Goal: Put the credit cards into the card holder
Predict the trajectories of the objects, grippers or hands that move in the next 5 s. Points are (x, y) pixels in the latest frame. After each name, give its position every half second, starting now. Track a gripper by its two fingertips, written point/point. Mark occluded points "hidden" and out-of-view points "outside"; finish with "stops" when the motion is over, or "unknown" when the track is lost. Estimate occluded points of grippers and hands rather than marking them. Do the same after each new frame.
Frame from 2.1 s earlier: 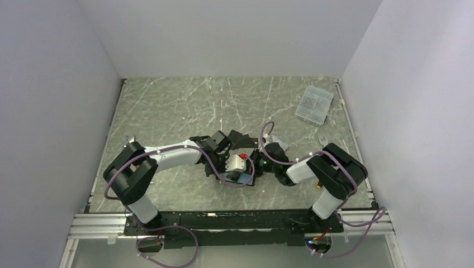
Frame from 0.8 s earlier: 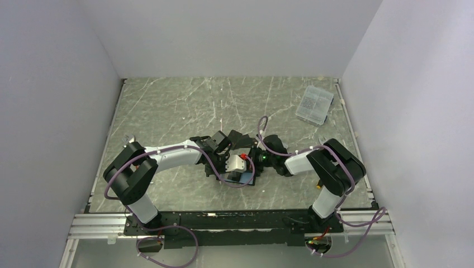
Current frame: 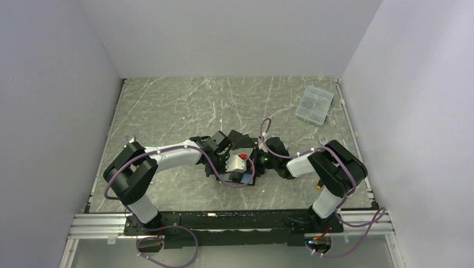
robot's left gripper: (217, 175)/(217, 175) (217, 175)/(217, 175) (217, 175)/(217, 175) (217, 177)/(217, 177) (223, 173)/(223, 173) (227, 172)/(227, 172) (229, 171)/(229, 171) (229, 171)/(229, 171) (228, 171)/(228, 171) (221, 172)/(221, 172) (218, 169)/(219, 171)
robot's right gripper: (239, 171)/(239, 171) (237, 171)/(237, 171) (236, 169)/(238, 170) (236, 167)/(244, 169) (233, 166)/(242, 168) (233, 166)/(241, 168) (236, 165)/(243, 168) (239, 164)/(247, 167) (247, 166)/(251, 168) (249, 169)/(250, 169) (245, 167)/(246, 167)

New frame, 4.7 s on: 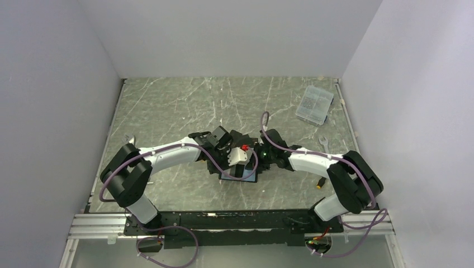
black credit card: (238, 169) (238, 168) (237, 168) (235, 168) (230, 168) stops
robot's left gripper: (220, 170)/(220, 173) (218, 168)/(218, 170) (218, 169)/(218, 170) (218, 169)/(219, 170) (218, 169)/(218, 170) (218, 171)/(218, 171) (218, 171)/(218, 171) (217, 169)/(218, 174) (227, 138)/(232, 157) (231, 127)/(240, 140) (252, 139)/(257, 149)
robot's right gripper: (246, 168)/(247, 168) (248, 168)/(248, 168) (245, 168)/(245, 168) (239, 169)/(239, 169) (235, 170)/(235, 170) (237, 170)/(237, 170) (237, 171)/(237, 171) (242, 160)/(247, 163) (271, 132)/(281, 138) (281, 132)/(290, 139) (279, 131)/(288, 138)

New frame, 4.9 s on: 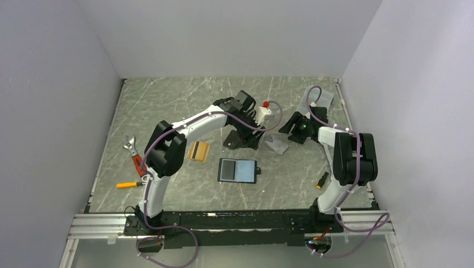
robot's left gripper: (252, 139)/(257, 149) (253, 139)/(259, 148) (254, 139)/(259, 147) (261, 138)/(266, 146) (263, 139)/(269, 147) (267, 138)/(272, 147) (269, 138)/(274, 148) (266, 138)/(272, 149) (266, 138)/(271, 148) (259, 125)/(267, 138) (258, 131)/(264, 137)
robot's right gripper: (280, 131)/(288, 138) (276, 142)/(283, 148) (275, 142)/(283, 149) (275, 141)/(281, 146) (276, 143)/(280, 148) (276, 144)/(280, 149) (278, 148)/(282, 152) (281, 151)/(282, 151) (284, 152)/(284, 152) (285, 150)/(285, 151) (279, 140)/(279, 140)

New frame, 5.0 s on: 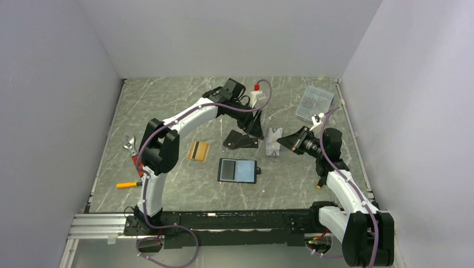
silver credit card: (275, 138) (268, 137) (264, 138) (261, 140) (258, 148) (256, 162) (259, 168) (258, 168) (258, 170) (257, 169) (252, 166)
robot's left gripper: (258, 133)/(264, 138) (263, 135)/(265, 136) (261, 134)/(262, 134) (261, 134)/(261, 134) (252, 134)/(254, 135) (225, 155)/(228, 158) (219, 164)/(222, 167) stops
robot's right gripper: (278, 139)/(278, 139) (272, 138)/(272, 138) (268, 139)/(268, 139) (261, 137)/(261, 137) (264, 140)/(264, 140) (257, 163)/(257, 163) (260, 167)/(260, 167) (259, 167)/(259, 167) (260, 167)/(260, 167) (259, 168)/(259, 168) (251, 165)/(252, 165)

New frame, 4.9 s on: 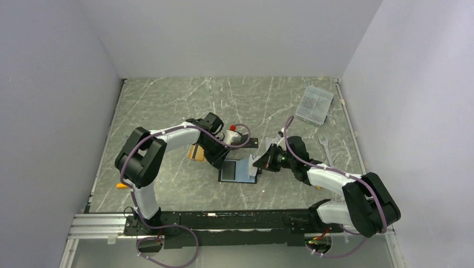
silver credit card: (253, 166) (242, 171) (241, 167) (244, 167) (243, 167) (242, 167) (241, 167) (241, 167) (240, 167) (240, 170) (239, 172)
robot's right gripper: (253, 164)/(254, 164) (243, 170)/(243, 170) (241, 166)/(242, 166) (245, 164)/(245, 165) (245, 166)/(245, 166) (244, 165)/(244, 165) (243, 166)/(243, 166) (243, 165)/(243, 165) (243, 165)/(243, 165) (241, 167)/(241, 167) (241, 171)/(241, 171)

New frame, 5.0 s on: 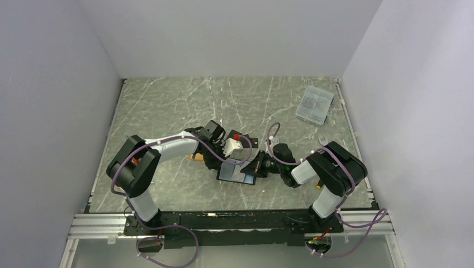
black card holder with clear sleeves: (237, 171) (237, 171) (237, 171) (237, 171) (240, 171) (242, 171) (244, 170) (243, 171) (246, 174) (252, 178) (250, 177)
silver credit card: (239, 172) (237, 172) (236, 172) (236, 172) (238, 171) (240, 170) (241, 169) (241, 168) (244, 172) (248, 177) (247, 175)
robot's left gripper: (218, 169)/(219, 169) (218, 169)/(218, 169) (218, 169)/(218, 169) (218, 169)/(218, 169) (218, 169)/(218, 169) (218, 170)/(218, 170) (227, 164)/(227, 164) (231, 165)/(231, 165) (232, 164)/(232, 164) (234, 166)/(234, 166) (225, 170)/(225, 170)
robot's right gripper: (241, 171)/(241, 171) (239, 170)/(239, 170) (239, 170)/(239, 170) (238, 170)/(238, 170) (234, 167)/(239, 170) (237, 167)/(245, 170) (235, 167)/(243, 170) (234, 167)/(242, 170) (237, 170)/(247, 173) (242, 175)/(253, 178) (241, 172)/(250, 176)

